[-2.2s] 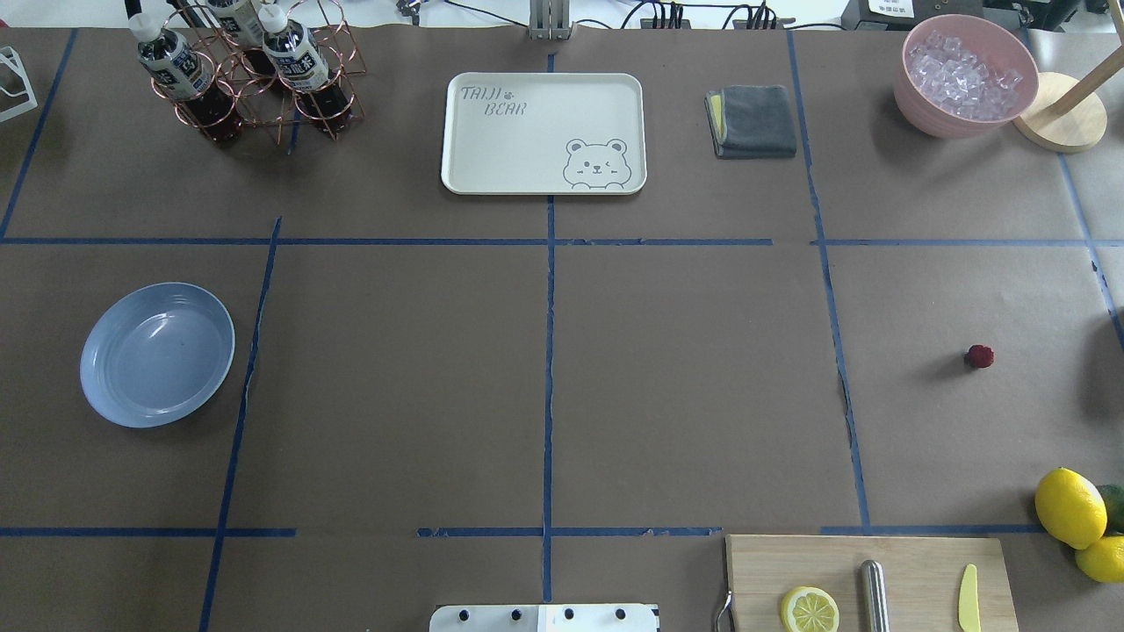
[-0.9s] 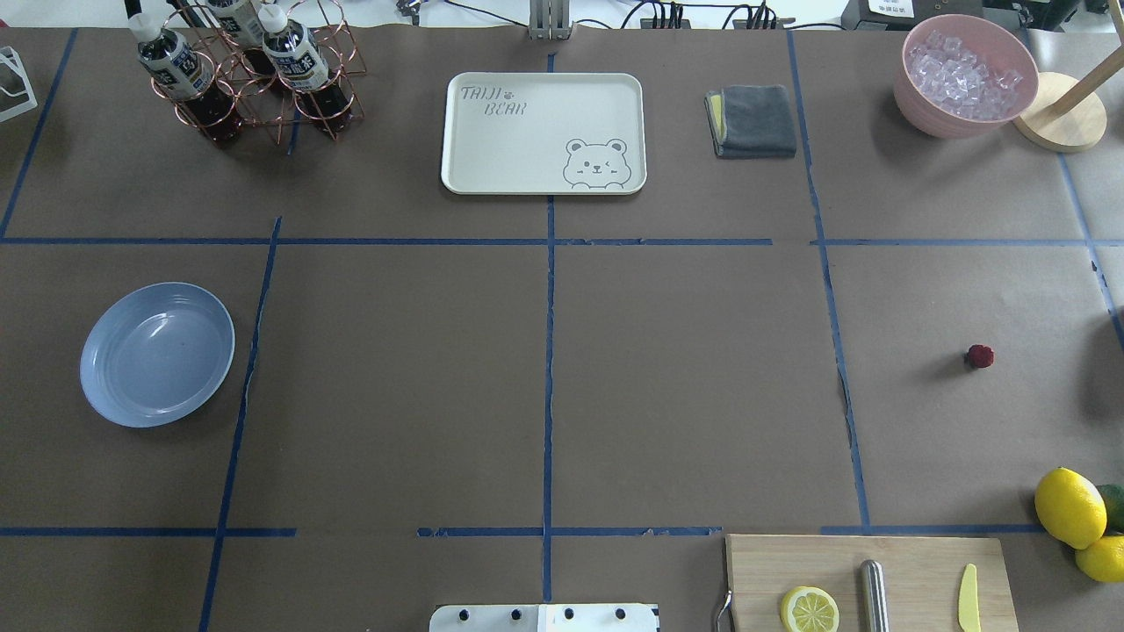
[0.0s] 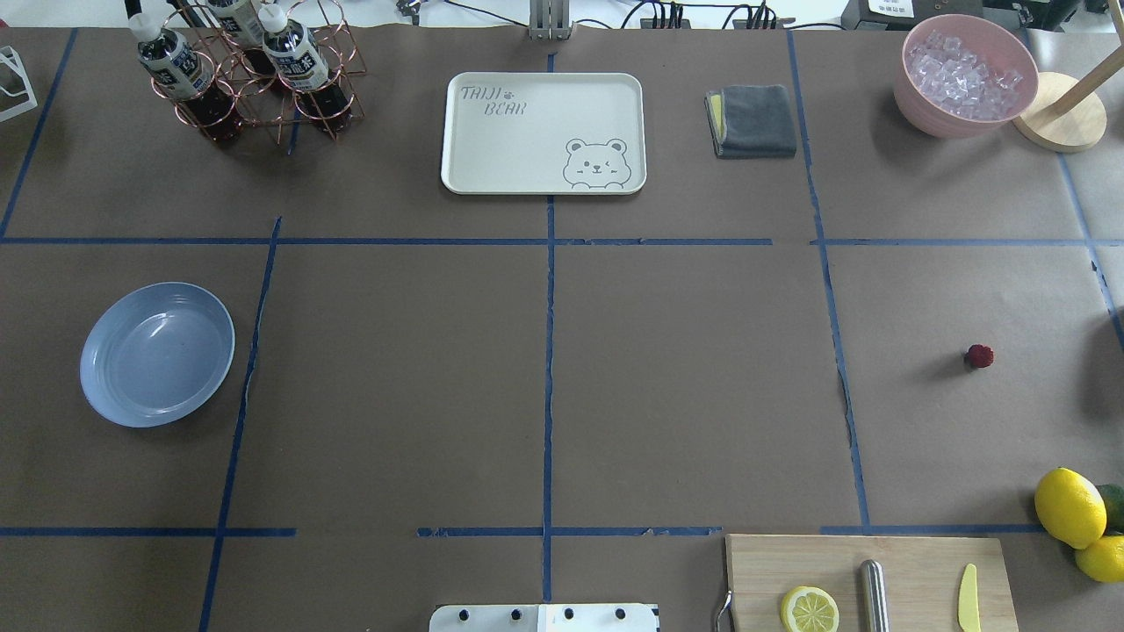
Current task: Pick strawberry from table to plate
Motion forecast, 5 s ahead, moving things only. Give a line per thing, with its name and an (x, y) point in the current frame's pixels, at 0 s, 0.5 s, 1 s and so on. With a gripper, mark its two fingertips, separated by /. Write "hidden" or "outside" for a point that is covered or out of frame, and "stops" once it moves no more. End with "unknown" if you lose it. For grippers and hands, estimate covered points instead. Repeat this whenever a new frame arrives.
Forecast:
blue plate: (158, 355) (158, 355) (158, 355) (165, 355) (200, 348) (305, 327) (423, 356) (540, 385) stops
robot's left gripper: outside (5, 322)/(55, 332) (59, 340)/(107, 350) (80, 346)/(119, 355) (130, 334)/(132, 334) (254, 310)/(256, 310) (432, 374)/(435, 374) (472, 388)/(474, 388) (477, 387)/(479, 387) (465, 389)/(484, 387) (447, 384)/(483, 381)
robot's right gripper: outside outside outside outside outside outside outside outside outside outside (1115, 360)/outside

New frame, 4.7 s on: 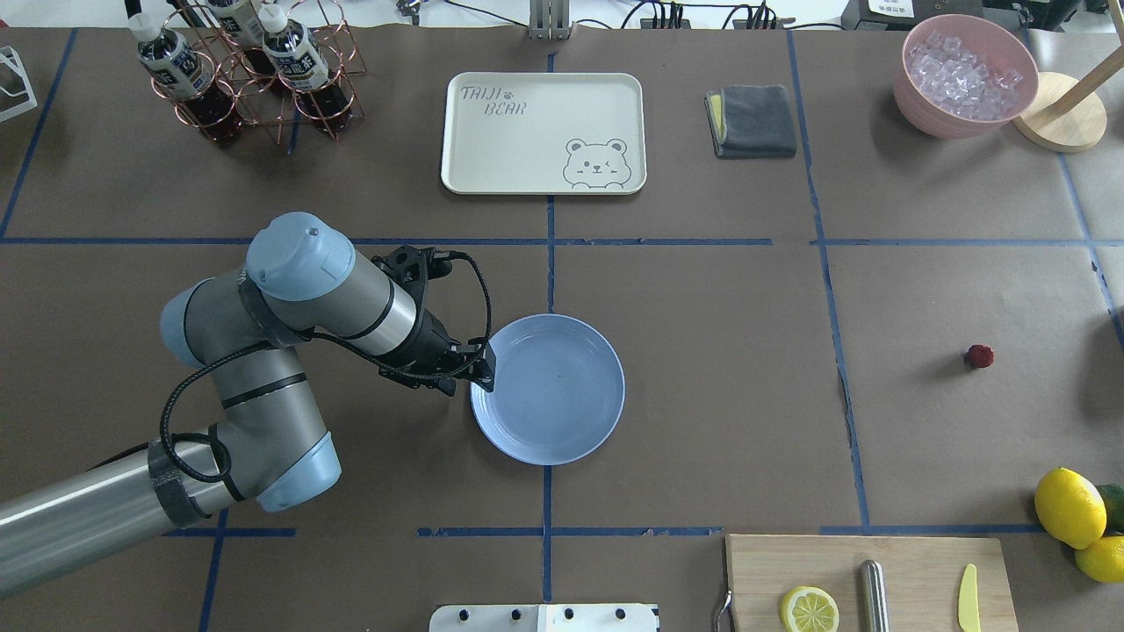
red strawberry: (978, 356) (978, 356) (978, 356) (978, 356) (978, 356) (978, 356) hidden (794, 328) (655, 344) (566, 362) (543, 374)
robot's left gripper: (456, 388)/(489, 384) (442, 383)/(479, 380) (439, 384)/(478, 380) (442, 384)/(481, 380) (441, 381)/(480, 377) (439, 380)/(479, 375) (437, 380)/(478, 375) (408, 356)/(449, 350) (315, 321)/(354, 312) (288, 321)/(329, 311) (291, 322)/(333, 312)
robot's right gripper: outside (1067, 355)/outside (977, 337)/(1034, 338) (956, 346)/(1014, 346) (950, 355)/(1006, 354) (948, 360)/(994, 359) (946, 358)/(966, 357) (787, 328)/(807, 333) (593, 347)/(614, 357) (534, 362)/(554, 371) (534, 377)/(555, 385)

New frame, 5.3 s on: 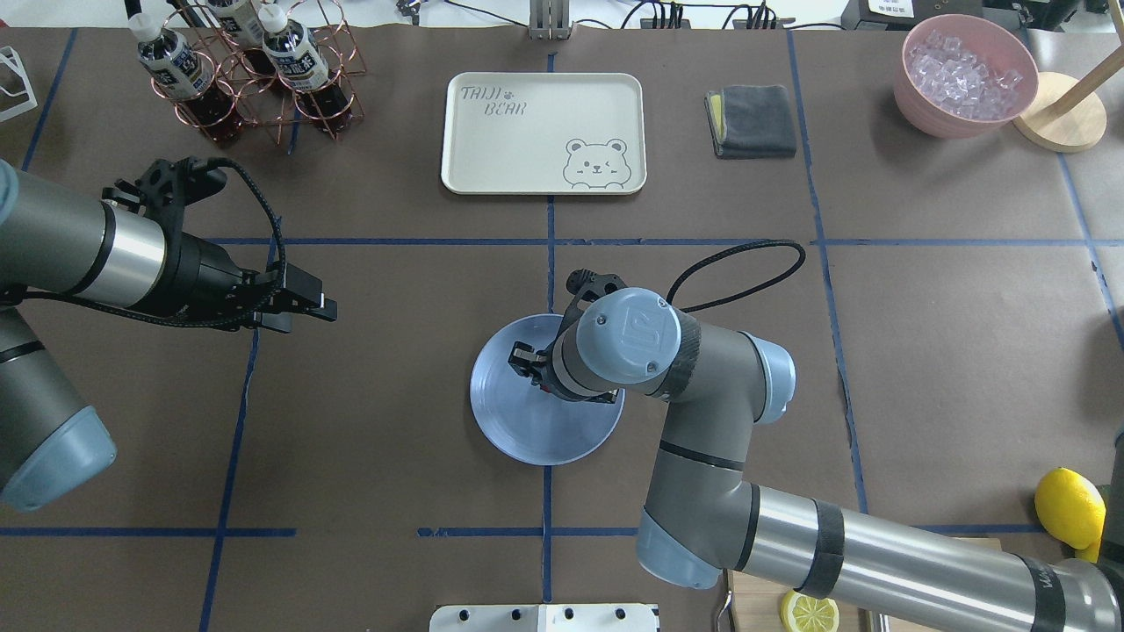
robot's left gripper: (293, 323)/(334, 313) (294, 324)/(335, 313) (290, 323)/(332, 313) (201, 312)/(242, 312) (6, 267)/(47, 286) outside outside outside outside outside outside
robot's right gripper: (535, 379)/(556, 387) (521, 379)/(567, 396) (520, 359)/(583, 385) (704, 321)/(772, 348) (988, 316)/(1051, 323) outside outside outside outside outside outside

